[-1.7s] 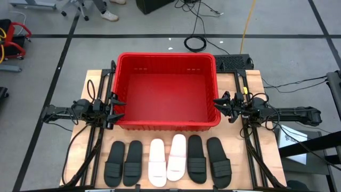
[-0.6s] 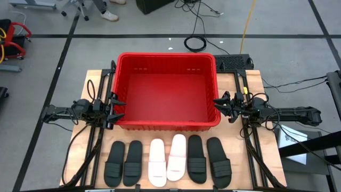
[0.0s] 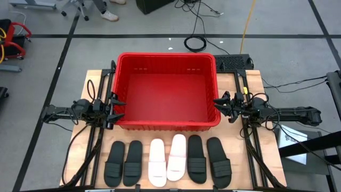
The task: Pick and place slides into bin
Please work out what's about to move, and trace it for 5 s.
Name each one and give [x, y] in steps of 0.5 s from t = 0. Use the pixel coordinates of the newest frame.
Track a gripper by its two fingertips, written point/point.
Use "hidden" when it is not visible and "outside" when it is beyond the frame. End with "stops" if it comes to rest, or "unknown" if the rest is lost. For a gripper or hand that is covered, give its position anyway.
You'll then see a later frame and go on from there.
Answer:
robot's left gripper: [126, 104]/[124, 115] [126, 104]/[124, 115] [126, 104]/[124, 115] [126, 104]/[124, 115] [126, 104]/[124, 115] [126, 102]/[125, 111] [126, 100]/[125, 110] [120, 97]/[120, 107] [114, 93]/[114, 104] [127, 102]/[126, 115] [131, 109]/[131, 122]
robot's right gripper: [213, 106]/[212, 102] [213, 106]/[212, 102] [213, 106]/[212, 102] [213, 106]/[212, 102] [213, 106]/[212, 102] [213, 106]/[212, 102] [214, 105]/[213, 101] [220, 103]/[218, 98] [228, 106]/[226, 100] [231, 106]/[228, 99] [237, 115]/[233, 107]

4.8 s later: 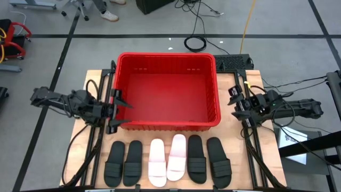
robot's right gripper: [233, 112]/[230, 105] [228, 117]/[224, 109] [220, 121]/[217, 113] [219, 118]/[216, 110] [212, 129]/[210, 121] [216, 144]/[215, 138] [221, 159]/[220, 154] [222, 165]/[221, 161] [224, 167]/[223, 163] [223, 170]/[223, 166] [224, 170]/[223, 167]

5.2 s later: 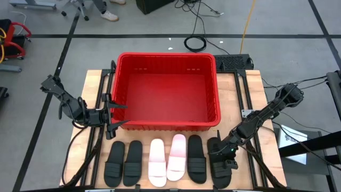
black slide sandal: [220, 163] [220, 163] [221, 164] [216, 164] [211, 163] [205, 162] [200, 141] [199, 116] [201, 98] [200, 91] [198, 90]
robot's right gripper: [224, 169]/[223, 167] [225, 169]/[225, 169] [225, 171]/[225, 171] [223, 173]/[223, 173] [219, 170]/[219, 169] [215, 167]/[215, 167] [208, 149]/[207, 149] [205, 125]/[205, 125] [205, 106]/[205, 106] [203, 96]/[203, 95] [199, 91]/[199, 91]

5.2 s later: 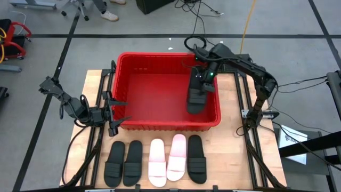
black slide sandal: [197, 90] [201, 98] [201, 100] [203, 102] stops
robot's right gripper: [199, 95]/[199, 95] [204, 102]/[204, 102] [203, 105]/[203, 104] [204, 106]/[204, 106] [206, 109]/[206, 109] [206, 109]/[206, 109] [207, 109]/[207, 107] [207, 109]/[207, 106] [207, 108]/[207, 104] [205, 104]/[206, 100] [207, 101]/[207, 96]

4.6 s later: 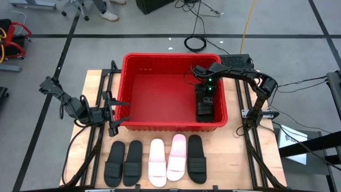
robot's right gripper: [206, 103]/[206, 98] [207, 101]/[207, 96] [202, 92]/[203, 86] [202, 89]/[202, 84] [203, 87]/[204, 81] [201, 82]/[201, 76] [197, 90]/[197, 84] [197, 106]/[195, 98] [196, 127]/[193, 120] [198, 143]/[195, 135] [199, 157]/[196, 150]

